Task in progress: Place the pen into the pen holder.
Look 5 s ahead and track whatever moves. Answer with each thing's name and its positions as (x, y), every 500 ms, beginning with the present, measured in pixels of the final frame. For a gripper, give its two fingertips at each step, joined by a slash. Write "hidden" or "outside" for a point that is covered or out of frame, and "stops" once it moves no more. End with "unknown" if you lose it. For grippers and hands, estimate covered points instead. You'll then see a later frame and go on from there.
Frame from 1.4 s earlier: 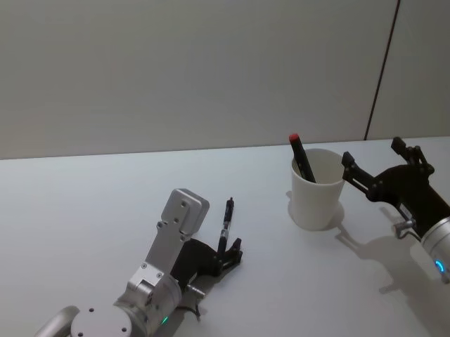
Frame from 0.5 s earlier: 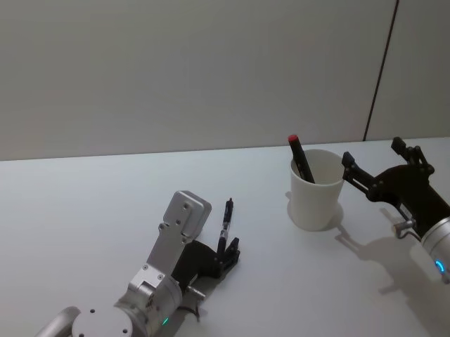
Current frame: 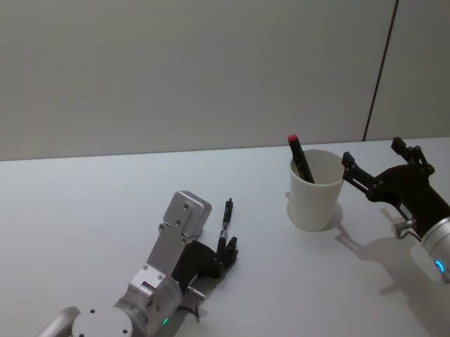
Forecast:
black ballpoint pen: (224, 230) (221, 230) (218, 230) (217, 229) (217, 229) (217, 229) (216, 227) (211, 223) (207, 208) (207, 171) (214, 121)
robot's left gripper: (200, 230)/(229, 246) (201, 231)/(227, 245) (203, 232)/(225, 244) (205, 233)/(222, 243) (207, 235)/(220, 242) (208, 236)/(218, 242) (209, 237)/(217, 241) (205, 234)/(212, 237) (198, 218)/(205, 221) (198, 181)/(205, 184) (205, 132)/(213, 135)

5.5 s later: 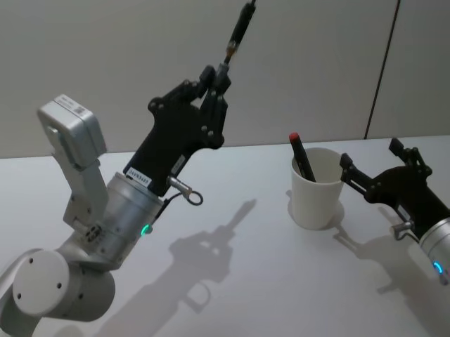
black ballpoint pen: (223, 66) (225, 46) (226, 36) (227, 32) stops
robot's left gripper: (216, 74)/(225, 78) (219, 50)/(228, 54) (220, 42)/(229, 46) stops
robot's right gripper: (344, 157)/(392, 142) (318, 163)/(362, 148) (293, 144)/(331, 131) (274, 106)/(303, 98) (288, 79)/(309, 79) (313, 41)/(320, 57) outside/(281, 18) outside outside outside outside

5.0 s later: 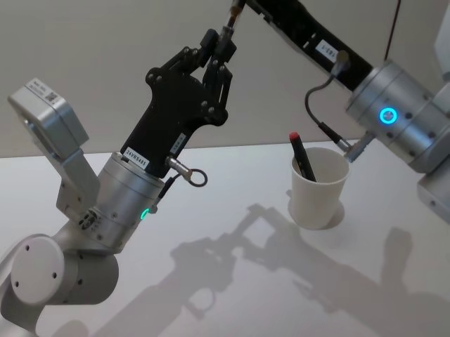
black ballpoint pen: (227, 32) (227, 32) (227, 32) (227, 32) (228, 32) (229, 32) (229, 32) (252, 26) (289, 16) (327, 7) (345, 29)
robot's left gripper: (220, 39)/(229, 44) (220, 39)/(229, 44) (220, 39)/(229, 44) (220, 39)/(229, 44) (220, 40)/(229, 44) (220, 39)/(229, 44) (211, 30)/(243, 46) (199, 26)/(256, 53) stops

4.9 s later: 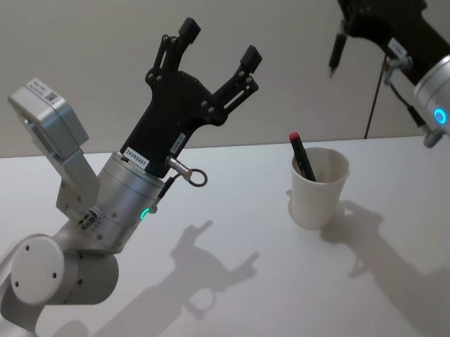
black ballpoint pen: (343, 25) (353, 46) (338, 100) (321, 112) (315, 122) (308, 140) (307, 172) stops
black marker with red end: (307, 175) (307, 175) (307, 175) (307, 175) (307, 175) (307, 175) (309, 174) (313, 172) stops
robot's left gripper: (198, 26)/(256, 54) (198, 26)/(256, 54) (198, 26)/(256, 53) (198, 26)/(256, 53) (198, 26)/(256, 53) (198, 26)/(256, 53) (198, 26)/(256, 53) (198, 26)/(256, 53) (198, 26)/(256, 53) (198, 26)/(256, 53) (205, 57)/(259, 82)
robot's right gripper: outside (342, 19)/(352, 16) (325, 75)/(333, 71) (304, 84)/(312, 80) (300, 94)/(308, 90) (293, 114)/(301, 110) (287, 124)/(299, 119) (275, 131)/(307, 116) (280, 110)/(330, 87) (309, 80)/(366, 58) (326, 116)/(378, 98)

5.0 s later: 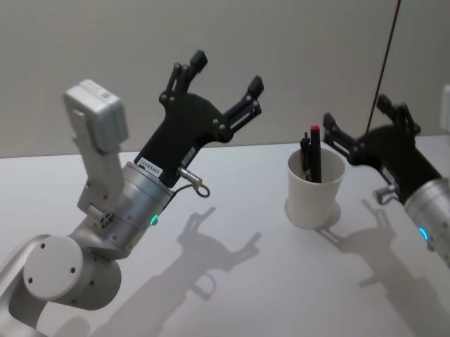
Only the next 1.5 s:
robot's left gripper: (205, 57)/(259, 82) (197, 102)/(245, 125) (187, 118)/(232, 141) (187, 118)/(232, 141)
robot's right gripper: (326, 116)/(378, 98) (346, 155)/(394, 140) stops

